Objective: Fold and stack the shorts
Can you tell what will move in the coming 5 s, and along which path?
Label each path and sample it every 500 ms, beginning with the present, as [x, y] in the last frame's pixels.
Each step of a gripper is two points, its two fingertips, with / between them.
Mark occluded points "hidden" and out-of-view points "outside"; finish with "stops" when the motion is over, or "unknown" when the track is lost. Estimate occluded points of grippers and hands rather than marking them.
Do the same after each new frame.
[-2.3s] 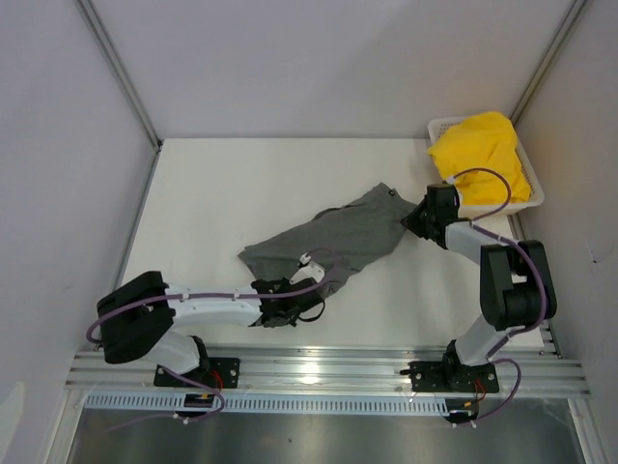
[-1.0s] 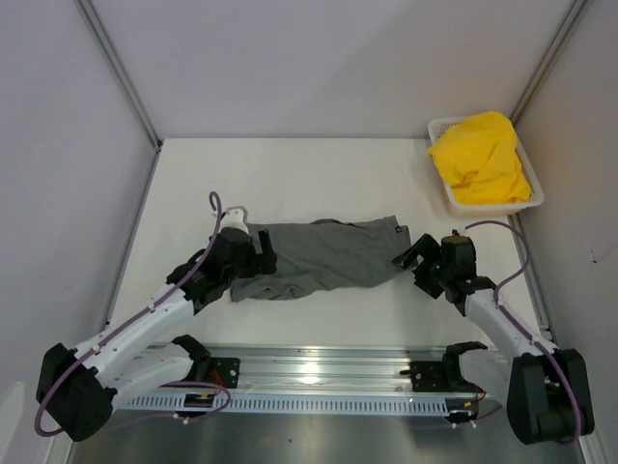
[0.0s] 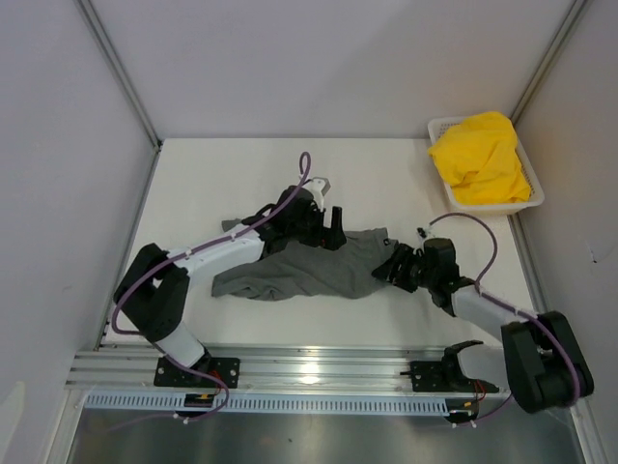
grey shorts: [301, 262] [302, 262] [303, 262] [306, 261] [309, 260] [309, 260] [313, 259] [320, 256] [319, 254] [311, 252] [308, 251]
robot's left gripper: [317, 233]/[345, 240] [339, 227]/[364, 236] [348, 230]/[370, 238] [363, 240]/[377, 247] [369, 244]/[381, 252] [370, 243]/[383, 251] [326, 205]/[348, 209] [317, 248]/[330, 249] [330, 247]/[340, 247] [335, 245]/[344, 243] [314, 228]/[329, 225]
robot's right gripper: [373, 272]/[385, 278] [376, 279]/[394, 293] [372, 266]/[387, 281] [378, 269]/[389, 278] [376, 261]/[390, 272] [387, 269]/[387, 269] [398, 257]/[398, 257] [403, 244]/[403, 244] [395, 237]/[395, 237] [362, 232]/[362, 232] [360, 232]/[360, 232]

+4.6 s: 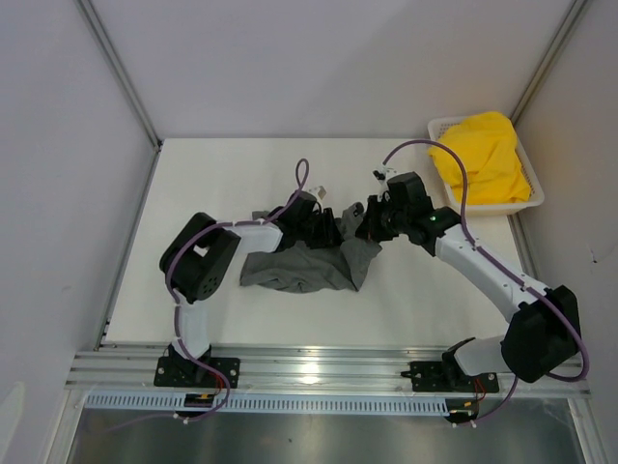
grey shorts: [308, 251] [308, 251] [308, 251] [307, 250] [305, 251] [295, 258] [291, 261] [286, 264] [286, 264] [287, 262] [282, 264]
robot's left gripper: [335, 245]/[345, 243] [298, 220]/[314, 216] [264, 270]/[277, 266] [268, 277]/[275, 276] [272, 281]/[280, 281] [273, 282]/[280, 281] [275, 284]/[282, 283] [275, 284]/[282, 283] [268, 281]/[277, 280] [248, 268]/[258, 265] [237, 259]/[248, 255]
robot's right gripper: [359, 233]/[359, 233] [361, 232]/[361, 232] [360, 229]/[360, 229] [377, 220]/[377, 220] [348, 219]/[348, 219] [308, 243]/[308, 243] [294, 239]/[294, 239] [280, 245]/[280, 245] [287, 251]/[287, 251] [308, 253]/[308, 253] [270, 268]/[282, 262]

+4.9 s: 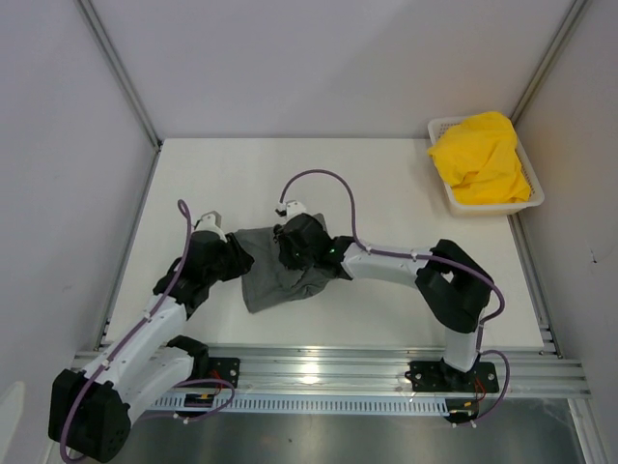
robot's left gripper: [240, 262]/[251, 258] [233, 258]/[245, 253] [245, 245]/[259, 239] [251, 240]/[270, 231] [260, 241]/[260, 241] [253, 240]/[253, 240] [248, 248]/[248, 248] stops
robot's right gripper: [281, 258]/[285, 257] [265, 275]/[279, 267] [275, 259]/[280, 257] [271, 260]/[276, 260] [262, 269]/[268, 267] [289, 238]/[294, 238] [299, 259]/[303, 260] [287, 237]/[293, 237] [287, 226]/[293, 228] [288, 215]/[303, 217] [305, 221]/[319, 224]

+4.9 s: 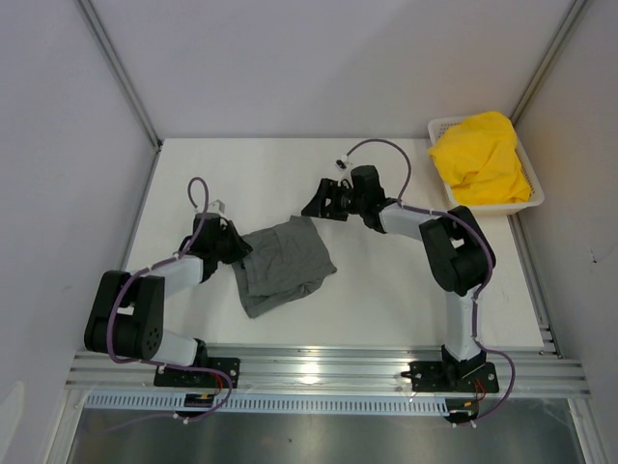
grey shorts: [283, 267] [283, 265] [279, 262] [278, 261] [279, 263] [279, 263] [276, 264] [251, 273] [224, 279] [198, 284] [184, 287]
robot's left gripper: [251, 248]/[251, 248] [251, 248]/[251, 248] [270, 235]/[270, 235] [272, 218]/[296, 216] [243, 243]/[271, 235] [238, 277]/[265, 266] [246, 278]/[254, 273] [215, 277]/[218, 275] [182, 284]/[204, 260] [169, 249]/[193, 224] [175, 251]/[201, 229]
robot's right gripper: [302, 213]/[317, 215] [303, 228]/[311, 230] [324, 252]/[324, 252] [310, 291]/[330, 290] [311, 261]/[330, 262] [303, 260]/[316, 260] [308, 261]/[310, 261] [278, 283]/[279, 283] [250, 290]/[251, 290] [225, 294]/[226, 294] [204, 295]/[219, 294]

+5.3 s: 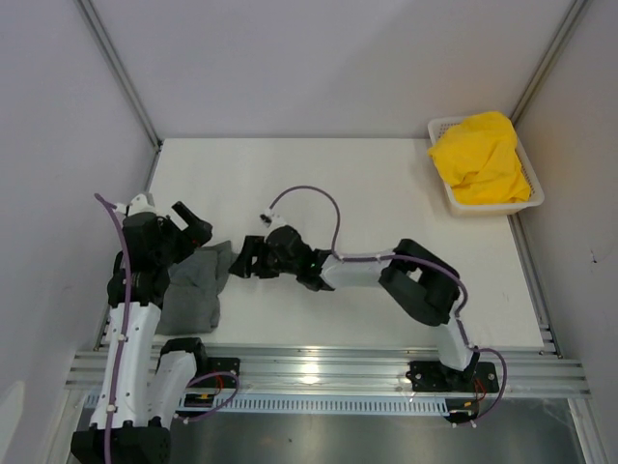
yellow shorts: [482, 160] [482, 160] [482, 160] [479, 144] [474, 128] [438, 207] [420, 289] [407, 288] [405, 286] [382, 283] [265, 286]
robot's left gripper: [181, 245]/[208, 225] [225, 236]/[253, 224] [242, 237]/[271, 227] [244, 245]/[273, 236] [243, 242]/[273, 234] [226, 237]/[256, 228] [218, 242]/[248, 230] [222, 247]/[253, 237] [223, 262]/[253, 253] [216, 259]/[246, 249] [211, 258]/[241, 248]
robot's right gripper: [231, 270]/[249, 269] [357, 180]/[385, 188] [440, 157]/[466, 176] [470, 164]/[470, 164] [468, 53]/[468, 53] [463, 81]/[463, 81] [392, 186]/[404, 206] [353, 229]/[383, 227] [339, 315]/[370, 303] [316, 285]/[316, 285] [322, 247]/[322, 247]

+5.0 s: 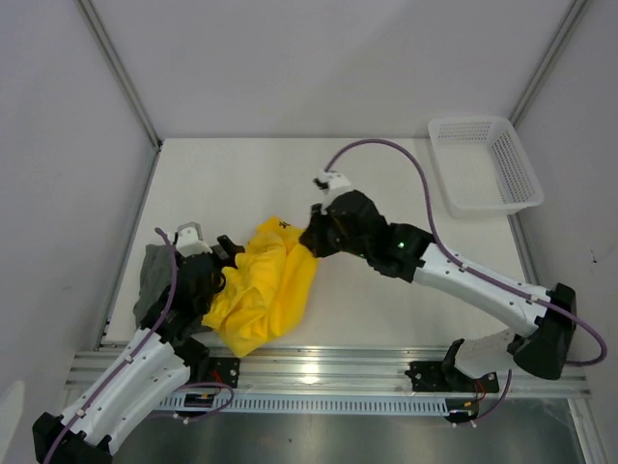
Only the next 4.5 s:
yellow shorts: [263, 285] [283, 293] [288, 295] [290, 295] [291, 295] [292, 295] [292, 295] [297, 296] stops
robot's left gripper: [211, 258]/[241, 247] [214, 260]/[245, 250] [217, 259]/[247, 248] [209, 260]/[241, 248] [208, 263]/[240, 251] [213, 263]/[245, 251] [216, 261]/[247, 250] [222, 264]/[253, 254] [239, 275]/[268, 267] [239, 277]/[264, 270]
robot's right gripper: [300, 241]/[300, 241] [343, 285]/[362, 283] [285, 305]/[310, 293] [277, 314]/[299, 302] [291, 307]/[303, 301] [299, 314]/[315, 296] [296, 325]/[305, 308] [306, 314]/[306, 314] [307, 306]/[307, 306] [307, 306]/[307, 306]

